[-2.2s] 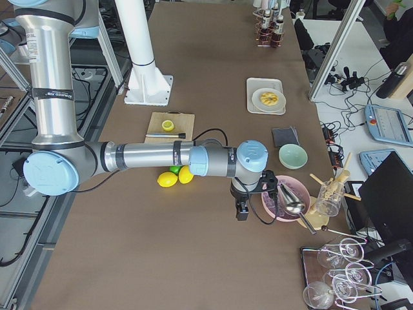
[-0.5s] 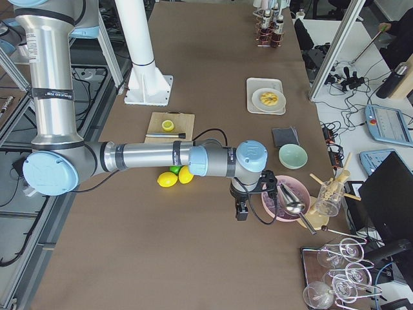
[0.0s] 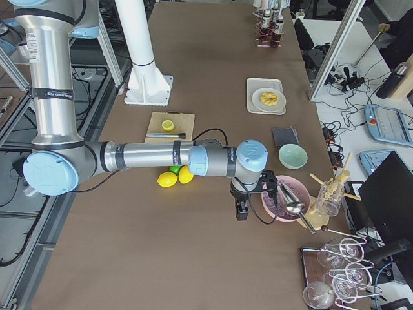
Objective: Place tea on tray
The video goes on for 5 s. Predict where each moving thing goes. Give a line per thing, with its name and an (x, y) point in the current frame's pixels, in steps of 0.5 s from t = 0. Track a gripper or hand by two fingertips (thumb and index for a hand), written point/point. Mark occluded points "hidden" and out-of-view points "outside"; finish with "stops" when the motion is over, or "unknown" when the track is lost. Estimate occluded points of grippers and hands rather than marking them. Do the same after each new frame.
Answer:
person's hand: (382, 28)/(379, 30) (386, 28)/(383, 31) (389, 28)/(387, 32) outside outside outside outside outside outside outside outside
robot's left gripper: outside/(231, 2) outside/(232, 1) outside outside outside outside outside outside/(252, 2) (253, 5)/(254, 11) (258, 8)/(259, 15) (262, 8)/(263, 15)

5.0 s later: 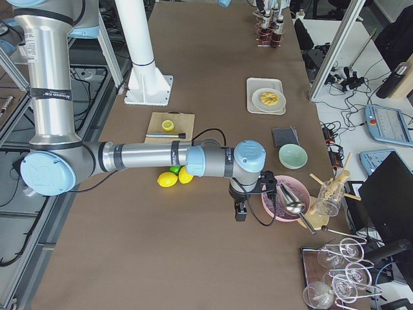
dark tea bottle with white cap: (265, 28) (265, 28) (265, 28) (265, 28) (265, 21) (266, 15) (266, 9) (264, 5) (256, 22) (248, 40) (239, 55)
robot's left gripper: (262, 8)/(263, 15) (265, 8)/(266, 15) (266, 9)/(267, 15) (267, 11)/(267, 14) (268, 11)/(268, 14) (271, 3)/(271, 5) outside outside (261, 2)/(262, 4) (252, 22)/(253, 25) (241, 37)/(242, 40)

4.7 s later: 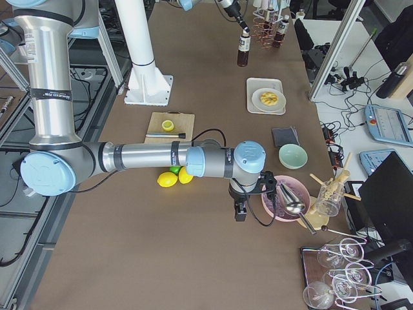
dark tea bottle with white cap: (244, 48) (236, 60) (228, 72) (226, 76) (224, 77) (223, 79) stops
robot's left gripper: (247, 29)/(248, 32) (237, 44)/(237, 47) (230, 55)/(230, 58) (228, 59)/(228, 62) (225, 61)/(226, 65) (225, 62)/(225, 65) (224, 62)/(224, 66) (223, 54)/(223, 63) (229, 44)/(229, 51) (246, 29)/(246, 35) (255, 20)/(255, 27)
robot's right gripper: (235, 194)/(237, 217) (234, 195)/(236, 218) (233, 196)/(235, 219) (232, 198)/(234, 221) (231, 199)/(232, 222) (230, 200)/(231, 223) (230, 200)/(231, 223) (230, 200)/(231, 223) (231, 199)/(232, 222) (233, 197)/(234, 220) (238, 193)/(241, 216)

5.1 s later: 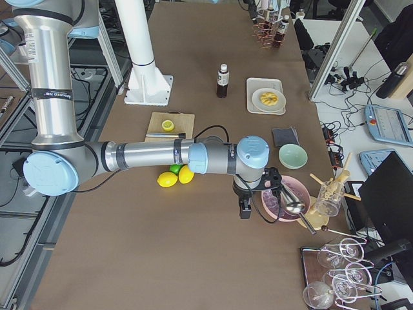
robot's left gripper: (255, 18)/(254, 25) (253, 1)/(251, 8) outside outside outside outside outside stops
robot's right gripper: (240, 191)/(242, 214) (244, 184)/(246, 206) (248, 148)/(251, 167) (244, 102)/(247, 117) (231, 81)/(235, 95) (225, 66)/(227, 79) (221, 68)/(222, 79) (221, 57)/(221, 67) (221, 59)/(222, 69) (223, 61)/(224, 71) (223, 62)/(224, 72)

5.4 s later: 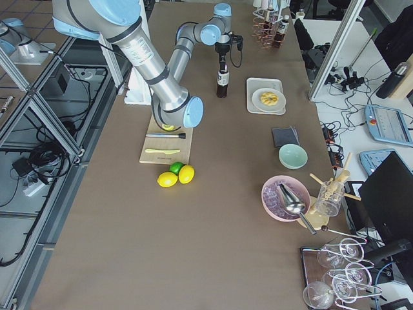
dark tea bottle with white cap: (223, 81) (223, 81) (223, 81) (225, 79) (231, 71) (237, 64) (248, 63) (261, 66) (265, 69) stops
robot's right gripper: (222, 65)/(222, 74) (222, 65)/(222, 73) (222, 63)/(223, 71) (223, 65)/(223, 72) (225, 64)/(225, 67) (234, 50)/(234, 54) (252, 44)/(252, 47) (264, 51)/(264, 54) (268, 56)/(268, 59) stops

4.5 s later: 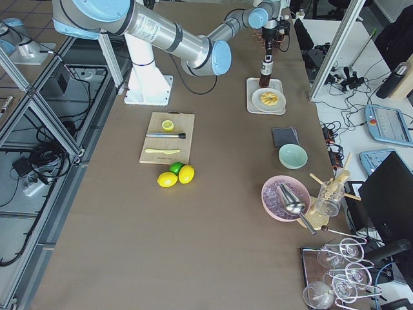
robot's right gripper: (267, 57)/(267, 60) (266, 56)/(266, 60) (266, 52)/(267, 60) (267, 41)/(268, 51) (259, 54)/(262, 63) (248, 99)/(254, 108) (243, 161)/(251, 176) (246, 192)/(252, 212) (248, 195)/(252, 218) (248, 187)/(252, 210) (248, 186)/(252, 209)

